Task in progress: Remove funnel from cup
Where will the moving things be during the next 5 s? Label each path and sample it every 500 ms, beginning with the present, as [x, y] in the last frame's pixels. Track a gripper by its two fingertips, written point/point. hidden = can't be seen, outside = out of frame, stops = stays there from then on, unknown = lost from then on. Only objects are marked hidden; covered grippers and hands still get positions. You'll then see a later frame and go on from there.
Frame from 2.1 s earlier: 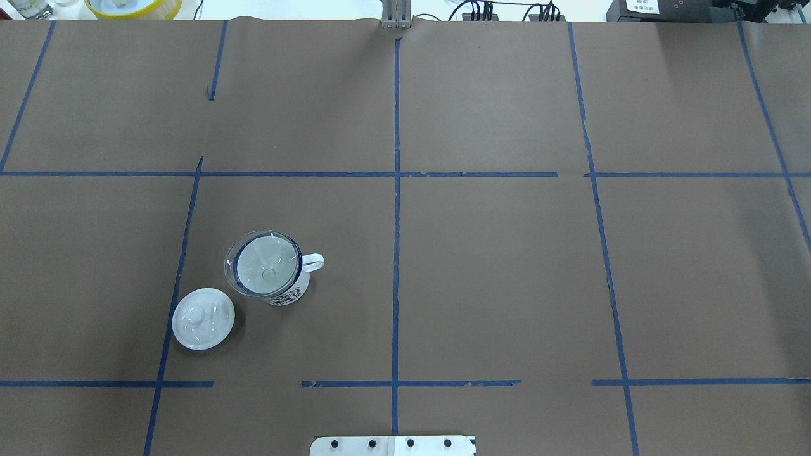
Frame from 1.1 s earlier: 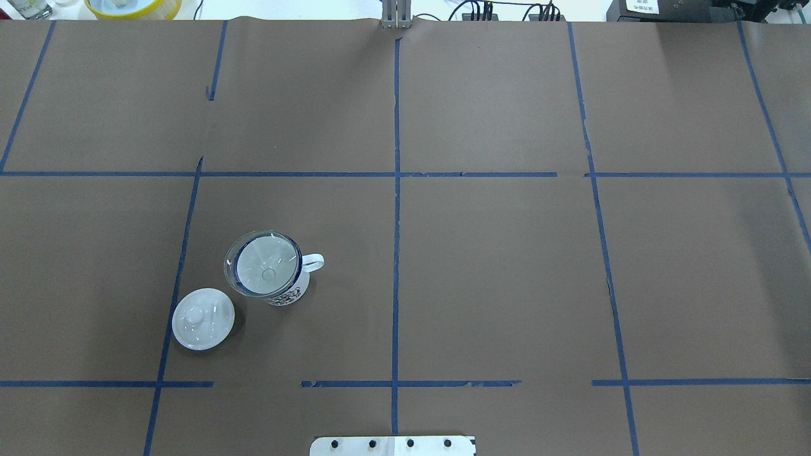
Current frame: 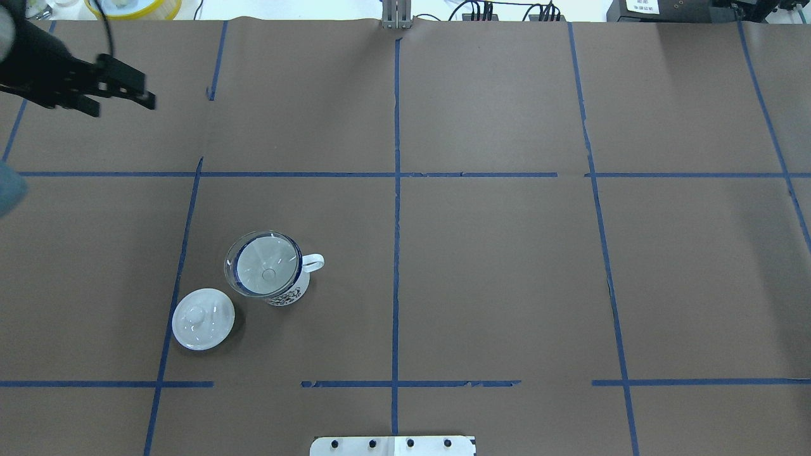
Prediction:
clear glass funnel: [262, 265] [262, 265] [262, 265] [262, 265] [262, 265] [262, 265] [255, 262] [214, 225] [235, 172] [254, 128] [267, 105]
robot's left gripper: [95, 108]/[146, 103] [224, 189]/[280, 179] [267, 242]/[315, 235] [284, 258]/[313, 254] [287, 260]/[309, 257] [291, 260]/[305, 258] [292, 259]/[294, 259] [254, 206]/[257, 205] [268, 115]/[270, 114] [276, 74]/[277, 72] [277, 66]/[278, 65]

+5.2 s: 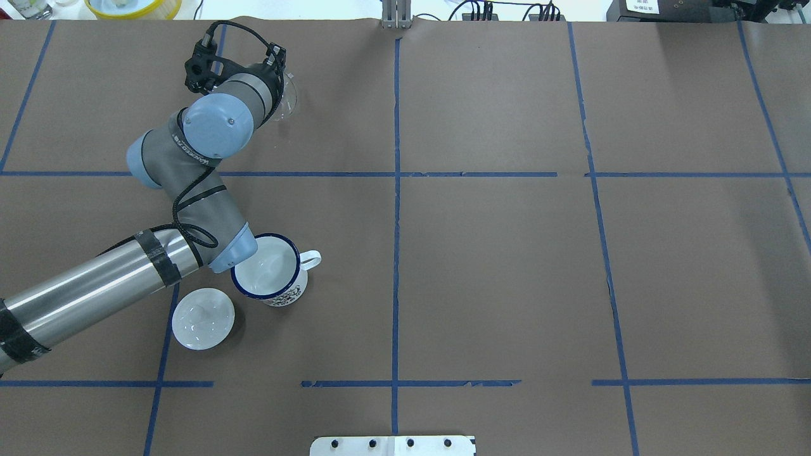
clear glass funnel: [271, 96] [280, 106] [285, 106] stops
robot's left gripper: [279, 68]/[279, 67] [280, 81]/[285, 70] [281, 89]/[301, 52] [251, 113]/[289, 84] [156, 189]/[202, 178] [131, 287]/[181, 283] [147, 315]/[197, 312] [174, 309]/[220, 306] [180, 313]/[220, 311] [182, 314]/[219, 312] [190, 313]/[209, 312]

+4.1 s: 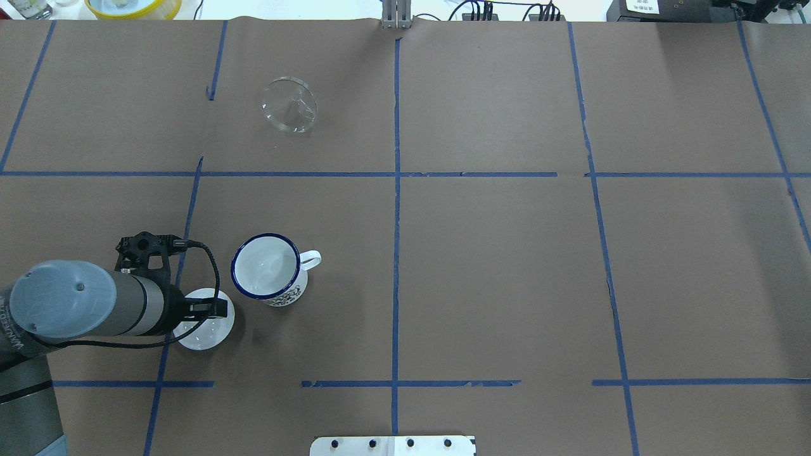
white round lid: [203, 318] [198, 311] [194, 303] [186, 294] [199, 278] [244, 264] [260, 260] stops
robot's left gripper: [180, 314]/[220, 311] [182, 314]/[219, 312] [189, 313]/[208, 312] [166, 289]/[188, 288] [190, 267]/[213, 266] [239, 254]/[261, 252] [248, 252]/[269, 250] stops

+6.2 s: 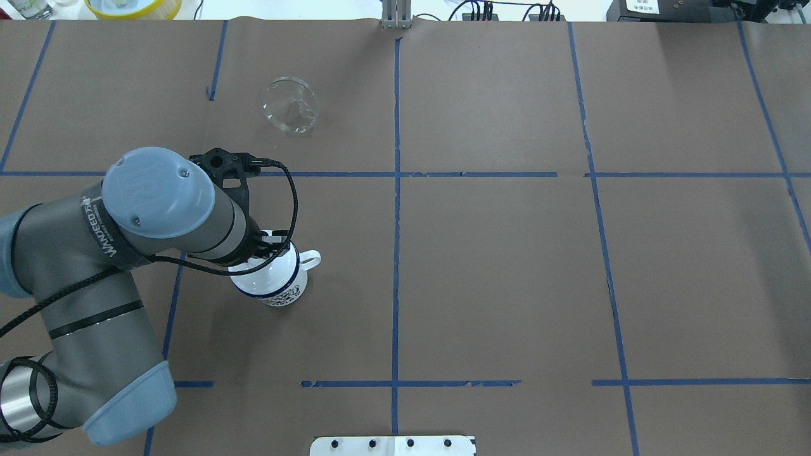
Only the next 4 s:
robot's left gripper: [248, 256]/[269, 255] [249, 258]/[270, 257] [236, 258]/[278, 255] [207, 236]/[263, 236] [60, 174]/[115, 185] outside outside outside outside

